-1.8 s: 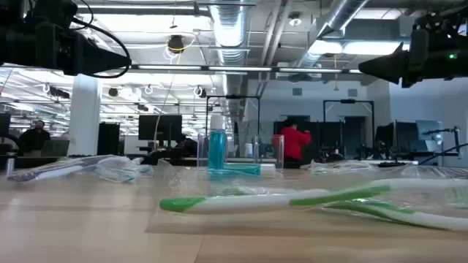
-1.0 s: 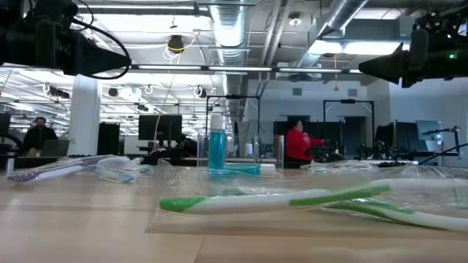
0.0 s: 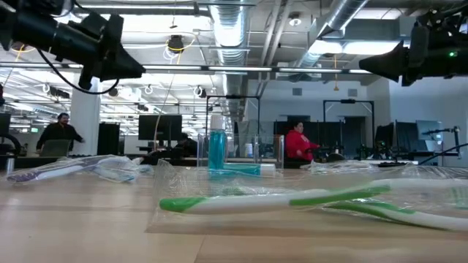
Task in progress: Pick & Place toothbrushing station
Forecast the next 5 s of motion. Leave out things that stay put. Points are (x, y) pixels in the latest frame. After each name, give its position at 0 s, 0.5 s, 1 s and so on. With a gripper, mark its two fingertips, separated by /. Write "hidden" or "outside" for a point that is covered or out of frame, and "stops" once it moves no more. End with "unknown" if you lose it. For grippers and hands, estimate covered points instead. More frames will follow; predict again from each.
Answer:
wrapped orange and white toothbrush: (139, 163) (139, 163) (139, 163) (139, 163) (139, 163) (139, 163) (139, 163) (139, 163) (138, 163) (137, 162) (147, 145)
robot's left gripper: (141, 75)/(145, 72) (135, 106)/(139, 103) (147, 126)/(151, 122) (131, 136)/(133, 135) (126, 150)/(132, 147) (121, 157)/(131, 154) (120, 157)/(132, 154) (122, 169)/(134, 166) (124, 168)/(135, 166) (125, 169)/(131, 168) (129, 168)/(130, 167)

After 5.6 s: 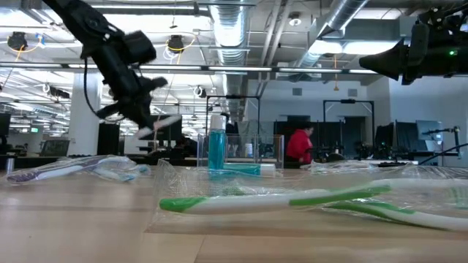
wrapped orange and white toothbrush: (159, 125) (186, 79) (213, 45) (233, 44) (234, 42) (235, 36) stops
robot's left gripper: (151, 130)/(151, 129) (184, 83)/(184, 83) (206, 56)/(206, 56) (230, 60)/(230, 59) (231, 56)/(231, 56) (232, 49)/(233, 48) (233, 48)/(233, 48) stops
robot's right gripper: (361, 62)/(361, 64) (362, 55)/(362, 59) (368, 28)/(366, 33) (344, 24)/(343, 29) (294, 12)/(294, 17) (262, 12)/(263, 17) (251, 3)/(251, 9) outside/(250, 12) outside/(251, 10) (232, 6)/(233, 16) (236, 2)/(237, 10)

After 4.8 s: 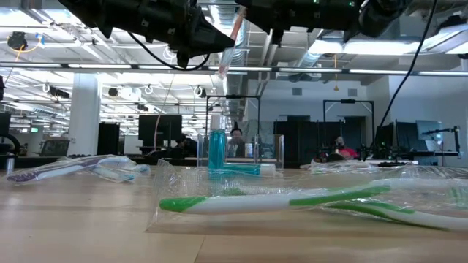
wrapped orange and white toothbrush: (235, 35) (235, 36) (234, 36) (235, 38) (245, 51) (256, 66) (266, 85) (269, 92) (267, 102) (267, 108) (268, 115)
robot's left gripper: (233, 46)/(234, 44) (233, 46)/(234, 45) (233, 46)/(234, 44) (233, 47)/(234, 43) (231, 53)/(233, 48) (230, 55)/(232, 51) (230, 56)/(231, 52) stops
robot's right gripper: (236, 0)/(236, 10) (236, 5)/(237, 12) (236, 6)/(236, 8) (236, 7)/(236, 8) (240, 22)/(241, 23) (252, 44)/(252, 45) (262, 70)/(262, 70) (265, 73)/(265, 74) (261, 88)/(261, 88) (262, 89)/(263, 91) (263, 94)/(265, 96)

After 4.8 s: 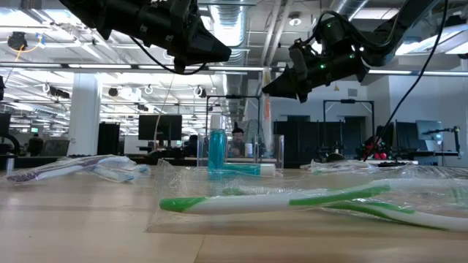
wrapped orange and white toothbrush: (267, 110) (269, 121) (260, 135) stops
robot's right gripper: (263, 92)/(264, 94) (266, 99)/(267, 101) (269, 99)/(272, 106) (279, 106)/(283, 112) (306, 123)/(311, 128) (320, 141)/(325, 143) (316, 158)/(321, 158) (318, 165)/(323, 165) (315, 163)/(320, 163) (317, 167)/(322, 167) (316, 171)/(321, 171)

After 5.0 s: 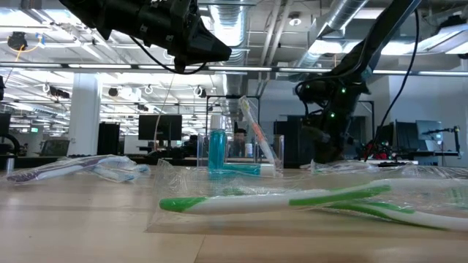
wrapped purple and white toothbrush: (339, 167) (334, 166) (328, 161) (317, 142) (302, 108) (287, 74) (280, 59) (272, 45) (264, 31) (261, 21) (262, 16)
robot's left gripper: (229, 57)/(231, 52) (229, 57)/(231, 52) (229, 57)/(231, 52) (229, 57)/(231, 52) (229, 57)/(231, 53) (229, 57)/(231, 53) (229, 56)/(231, 52) (232, 41)/(233, 37) (224, 19)/(224, 23) (227, 6)/(227, 13) (251, 24)/(249, 32)
robot's right gripper: (316, 171)/(321, 171) (316, 169)/(316, 169) (306, 160)/(306, 160) (293, 144)/(293, 144) (279, 113)/(279, 113) (268, 64)/(268, 64) (257, 36)/(257, 36) (252, 22)/(252, 22) (249, 17)/(249, 17) outside outside

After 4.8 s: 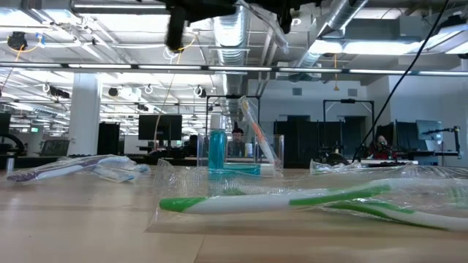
robot's left gripper: (238, 0)/(237, 9) (262, 27)/(260, 36) (258, 15)/(256, 23) (258, 11)/(257, 17) (260, 8)/(258, 16) (257, 15)/(254, 24) (258, 13)/(255, 22) (261, 3)/(259, 12) (259, 15)/(258, 19) (253, 18)/(253, 19) (247, 15)/(247, 16)
robot's right gripper: outside outside outside outside (232, 5)/(232, 5) (233, 2)/(233, 2) outside outside outside outside (234, 8)/(234, 8)

